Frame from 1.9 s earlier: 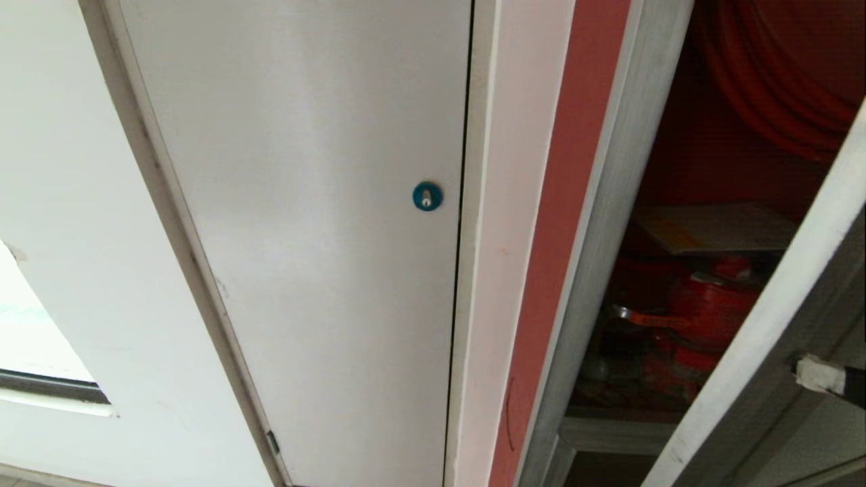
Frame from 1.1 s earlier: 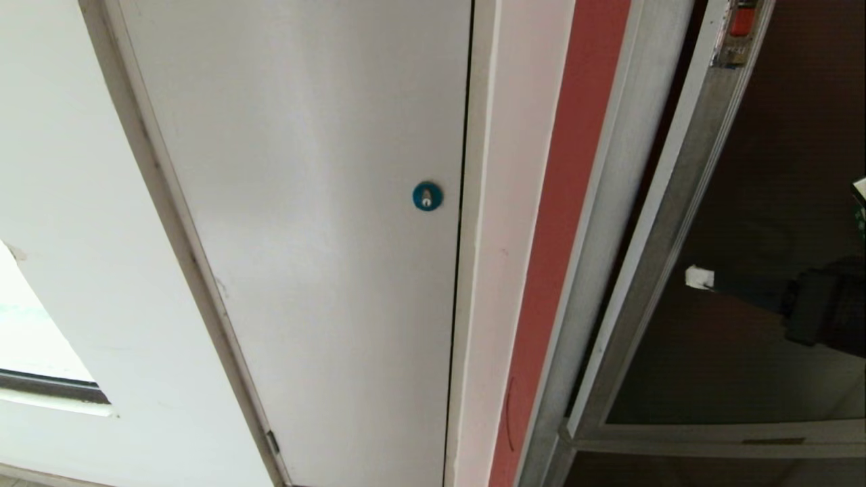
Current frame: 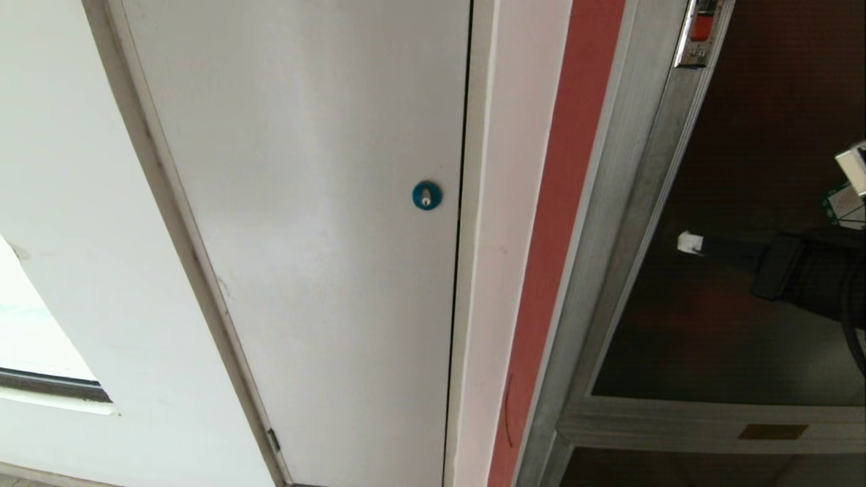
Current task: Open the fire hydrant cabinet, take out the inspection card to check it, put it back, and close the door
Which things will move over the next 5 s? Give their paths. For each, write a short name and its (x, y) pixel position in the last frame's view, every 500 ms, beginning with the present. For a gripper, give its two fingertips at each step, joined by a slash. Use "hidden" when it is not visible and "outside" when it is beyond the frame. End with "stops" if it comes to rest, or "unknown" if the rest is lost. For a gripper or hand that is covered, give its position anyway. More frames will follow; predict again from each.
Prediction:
black gripper with white tips: (681, 237)/(679, 246) (725, 189)/(723, 202) outside outside outside outside outside outside outside outside outside

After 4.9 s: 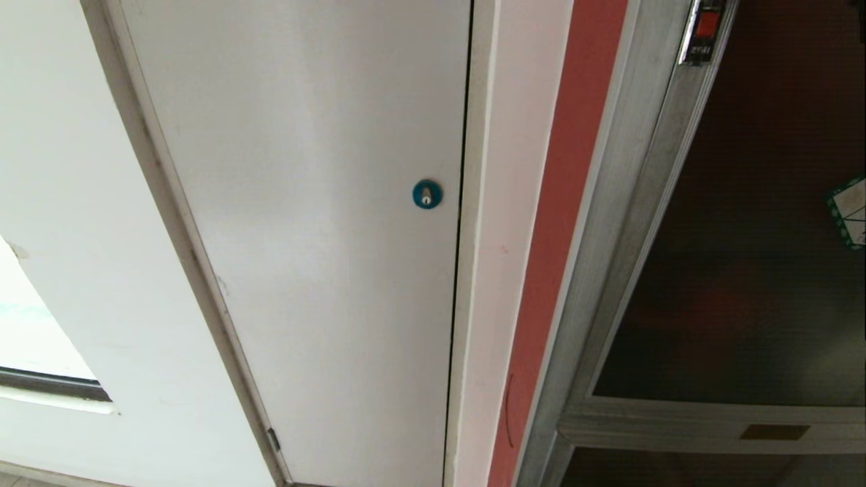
black gripper with white tips: outside outside outside (697, 3)/(695, 14) (696, 4)/(694, 14) (700, 6)/(697, 18) (708, 9)/(705, 22) (714, 11)/(710, 26) outside outside outside

